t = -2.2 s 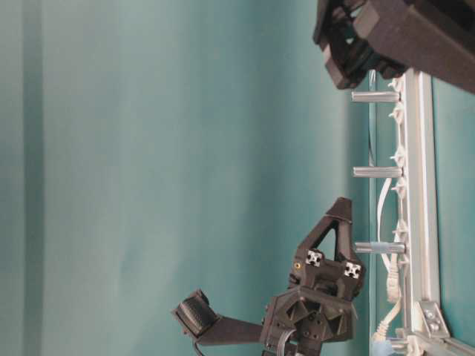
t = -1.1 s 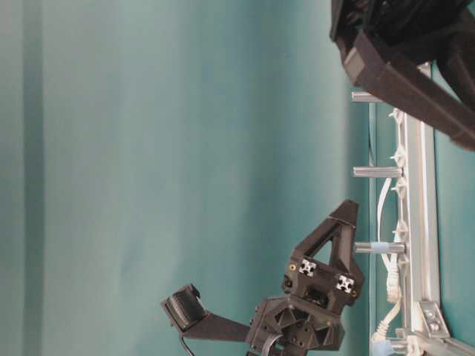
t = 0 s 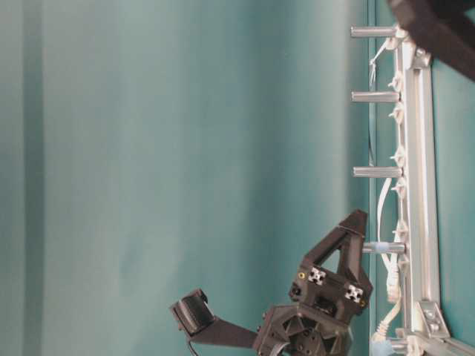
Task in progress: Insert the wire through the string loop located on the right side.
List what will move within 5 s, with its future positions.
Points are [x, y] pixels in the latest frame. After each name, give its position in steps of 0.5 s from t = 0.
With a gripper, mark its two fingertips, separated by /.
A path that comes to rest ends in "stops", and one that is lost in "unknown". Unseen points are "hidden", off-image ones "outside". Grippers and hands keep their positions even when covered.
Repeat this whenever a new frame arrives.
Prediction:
left gripper: [362, 211]/[359, 213] [366, 215]/[363, 216] [367, 215]/[364, 217] [370, 216]/[367, 217] [373, 218]/[370, 219] [377, 220]/[374, 221] stops

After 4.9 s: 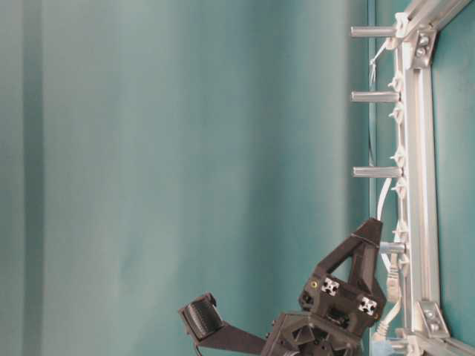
left gripper: [377, 220]/[374, 221] [376, 219]/[373, 220] [373, 216]/[370, 218] [373, 216]/[370, 217] [373, 216]/[370, 217] [373, 216]/[370, 217] [373, 216]/[370, 217] [370, 213]/[367, 215] [375, 215]/[372, 216] [380, 209]/[377, 210] [394, 192]/[391, 194]

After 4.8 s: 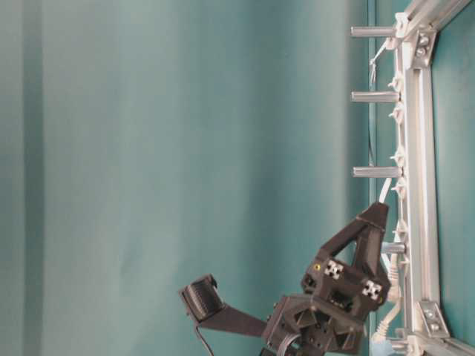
left gripper: [383, 204]/[380, 205] [410, 176]/[406, 177] [441, 154]/[435, 154] [462, 121]/[460, 122] [474, 102]/[474, 104] outside outside outside outside outside outside

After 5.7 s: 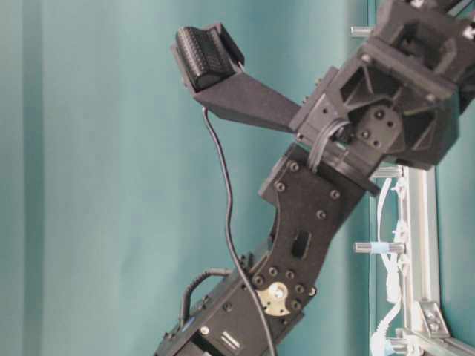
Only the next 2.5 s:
left gripper: outside outside [474, 80]/[474, 85] [474, 213]/[474, 216] outside outside

